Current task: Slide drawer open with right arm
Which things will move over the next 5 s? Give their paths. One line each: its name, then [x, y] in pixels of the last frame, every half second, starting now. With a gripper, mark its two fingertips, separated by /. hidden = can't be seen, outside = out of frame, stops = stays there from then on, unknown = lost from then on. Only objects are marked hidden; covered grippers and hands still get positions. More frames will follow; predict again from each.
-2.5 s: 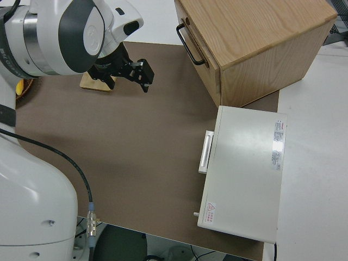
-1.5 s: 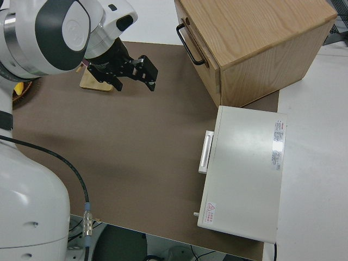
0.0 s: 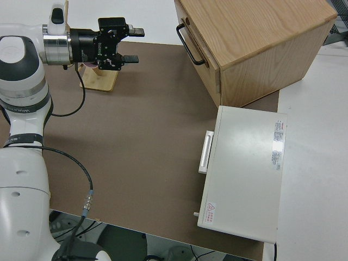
wooden drawer with black handle: [237, 28] [237, 28] [237, 28] [237, 28] [237, 28] [237, 28] [237, 28] [237, 28] [230, 32] [221, 36] [207, 42]
small green carton: hidden hidden hidden hidden hidden hidden hidden hidden hidden [202, 56] [191, 61]
robot's right gripper: [145, 33]/[140, 58] [159, 25]/[159, 52] [172, 35]/[175, 57] [175, 37]/[178, 57] [181, 35]/[185, 55] [183, 35]/[186, 54] [186, 28]/[189, 46] [188, 32]/[189, 39] [187, 35]/[188, 38] [175, 40]/[176, 44] [158, 48]/[159, 51]

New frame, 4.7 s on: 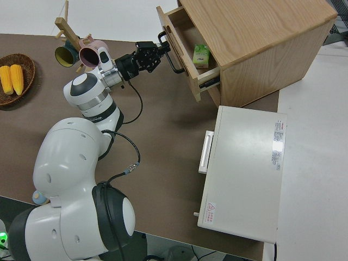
wooden drawer with black handle: [218, 37] [202, 45] [186, 53] [174, 59] [167, 62] stops
small green carton: [202, 56] [186, 63] [170, 71] [157, 77] [151, 81] stops
robot's right gripper: [169, 43]/[170, 46] [153, 51]/[154, 54] [137, 59]/[138, 62] [123, 66]/[125, 69] [115, 70]/[117, 73] [111, 67]/[117, 76] [105, 66]/[114, 80] [89, 72]/[90, 85] [84, 78]/[74, 85] [90, 82]/[68, 82] [113, 86]/[84, 80]

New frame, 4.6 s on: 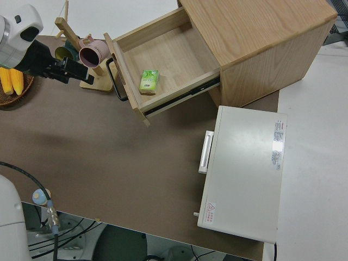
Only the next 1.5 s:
robot's right gripper: [92, 82]/[69, 81] [121, 88]/[92, 81] [150, 92]/[118, 85] [161, 94]/[130, 89]

